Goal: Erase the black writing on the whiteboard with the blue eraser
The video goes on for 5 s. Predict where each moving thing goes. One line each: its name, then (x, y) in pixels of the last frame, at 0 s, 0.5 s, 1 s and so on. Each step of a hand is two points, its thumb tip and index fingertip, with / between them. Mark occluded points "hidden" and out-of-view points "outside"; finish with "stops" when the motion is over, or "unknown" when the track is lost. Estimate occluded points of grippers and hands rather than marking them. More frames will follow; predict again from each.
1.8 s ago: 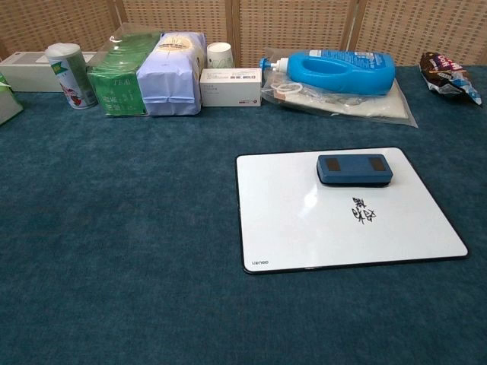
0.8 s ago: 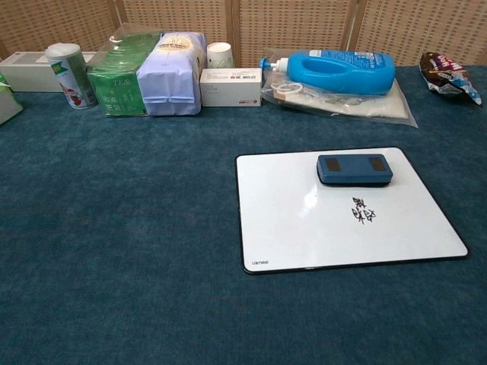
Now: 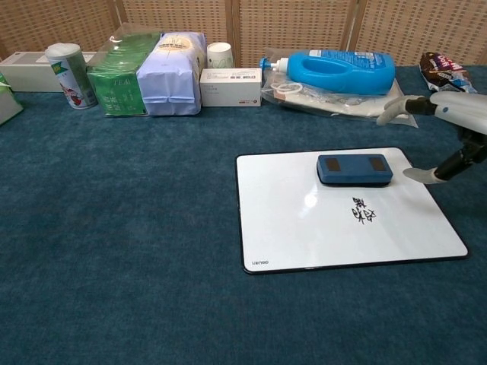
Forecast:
blue eraser: (355, 170) (355, 170) (355, 170) (354, 170) (355, 170) (355, 169) (344, 166) (321, 197) (333, 208) (363, 197) (366, 191)
silver robot hand: (404, 172)/(378, 123) (368, 184)/(344, 141) (360, 186)/(339, 148) (366, 183)/(346, 149) (372, 181)/(353, 151) (374, 181)/(358, 154) (363, 178)/(347, 151) (341, 209)/(322, 177) (354, 221)/(335, 189) (384, 211)/(365, 180) (387, 204)/(369, 173)

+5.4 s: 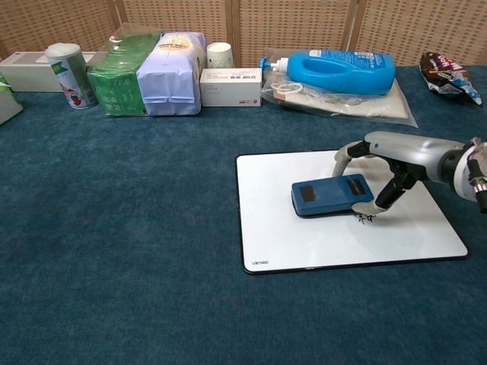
blue eraser: (333, 195) (361, 205) (369, 214) (368, 208) (362, 187) (360, 183) (366, 194) (379, 205) (384, 208) (384, 208) (364, 190)
black-framed whiteboard: (339, 209) (351, 211) (351, 211) (350, 209) (348, 205) stops
silver robot hand: (353, 207)/(336, 178) (383, 219)/(366, 186) (392, 229)/(373, 194) (390, 222)/(373, 189) (384, 199)/(367, 169) (381, 195)/(363, 164) (388, 207)/(370, 174) (402, 219)/(383, 185) (407, 221)/(386, 188) (403, 221)/(384, 189) (384, 203)/(365, 172)

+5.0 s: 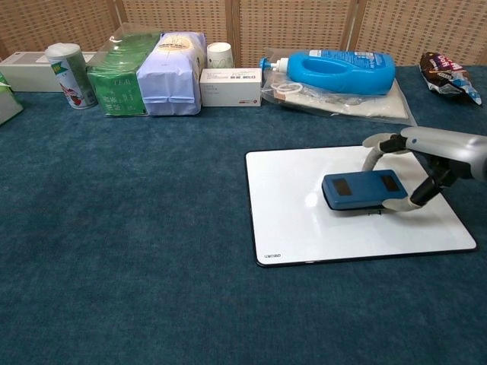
blue eraser: (364, 190) (364, 193) (375, 212) (377, 212) (373, 198) (380, 210) (378, 216) (376, 189) (379, 179) (381, 194) (382, 196)
black-framed whiteboard: (348, 205) (349, 206) (351, 211) (352, 214) (352, 214) (354, 217) (356, 224) stops
silver robot hand: (384, 203)/(365, 172) (381, 206)/(365, 175) (394, 226)/(375, 192) (397, 226)/(376, 193) (392, 211)/(373, 180) (398, 226)/(380, 192) (398, 232)/(376, 195) (397, 204)/(375, 168) (397, 193)/(378, 161) (400, 208)/(381, 176) (402, 208)/(381, 177)

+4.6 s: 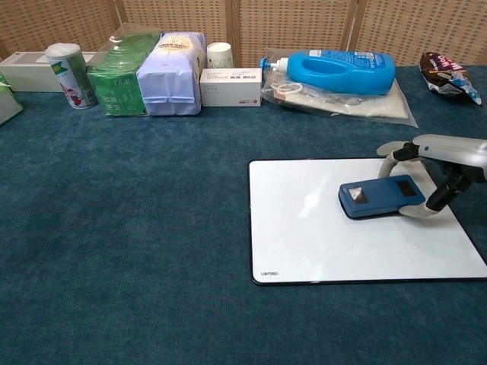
blue eraser: (381, 197) (382, 196) (383, 195) (379, 192) (371, 197) (382, 210) (397, 232) (386, 215) (377, 199) (381, 205) (391, 203)
silver robot hand: (400, 211)/(381, 179) (402, 207)/(381, 177) (403, 206)/(381, 176) (399, 201)/(378, 172) (390, 206)/(371, 177) (403, 221)/(383, 190) (420, 244)/(396, 209) (408, 226)/(385, 193) (397, 209)/(376, 178) (401, 215)/(381, 184) (412, 215)/(390, 181)

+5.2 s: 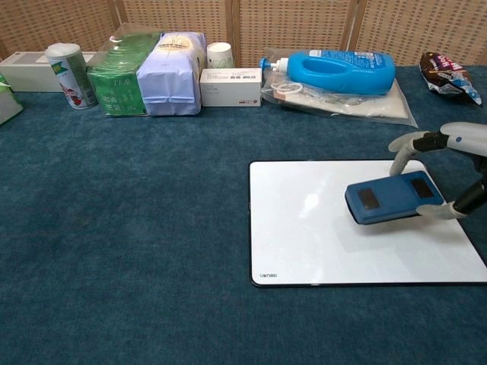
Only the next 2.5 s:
blue eraser: (394, 198) (408, 165) (428, 158) (431, 181) stops
silver robot hand: (417, 209)/(393, 175) (428, 175)/(407, 144) (449, 158)/(426, 119) (460, 148)/(435, 84) outside outside

